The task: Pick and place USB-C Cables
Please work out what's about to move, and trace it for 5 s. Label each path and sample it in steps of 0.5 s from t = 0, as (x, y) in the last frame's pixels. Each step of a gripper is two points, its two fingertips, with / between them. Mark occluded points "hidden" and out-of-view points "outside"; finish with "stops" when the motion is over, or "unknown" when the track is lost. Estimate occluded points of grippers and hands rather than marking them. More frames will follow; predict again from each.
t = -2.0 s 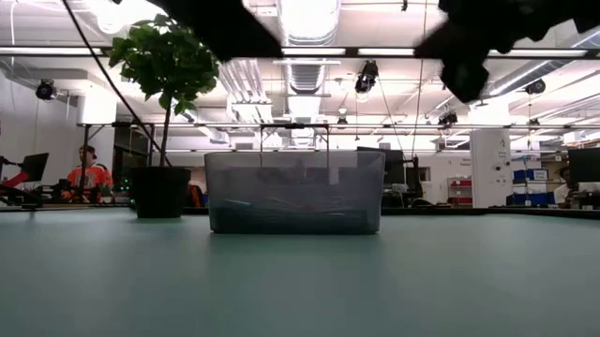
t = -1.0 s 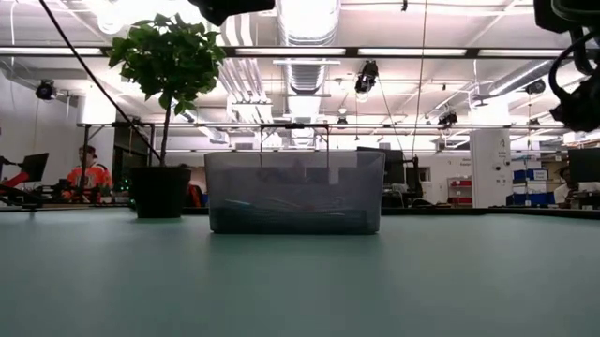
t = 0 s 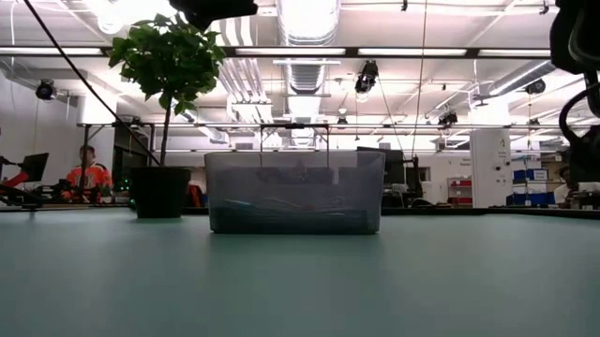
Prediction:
bundled black USB-C cable: hidden hidden hidden (424, 103) (359, 68) (334, 80) (320, 94) (321, 103) (310, 111) (311, 129) (310, 161)
robot's left gripper: (256, 8)/outside (253, 25)/(251, 19) (254, 17)/(252, 10) (254, 5)/outside outside outside outside outside outside stops
robot's right gripper: outside outside (566, 136)/(567, 137) (388, 37)/(389, 39) (344, 4)/(345, 5) (303, 21)/(303, 21) (294, 53)/(295, 53) (289, 59)/(290, 60) (286, 61)/(286, 61) (277, 92)/(277, 92) (266, 124)/(267, 124)

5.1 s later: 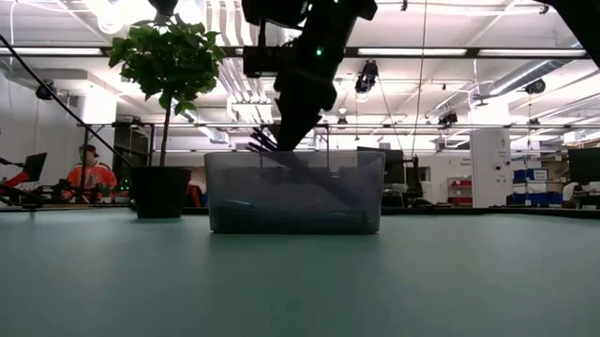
bundled black USB-C cable: (309, 168) (302, 198) stops
robot's left gripper: outside outside outside outside (189, 3)/outside (140, 15)/(124, 4) (126, 30)/(109, 20) (131, 58)/(115, 48) (132, 61)/(116, 51) stops
robot's right gripper: (266, 132)/(267, 132) (262, 136)/(264, 135) (258, 117)/(260, 117) (239, 67)/(240, 68) (338, 40)/(337, 42) (429, 32)/(428, 35) (479, 33)/(477, 35) (475, 53)/(473, 54) (472, 57)/(470, 59) stops

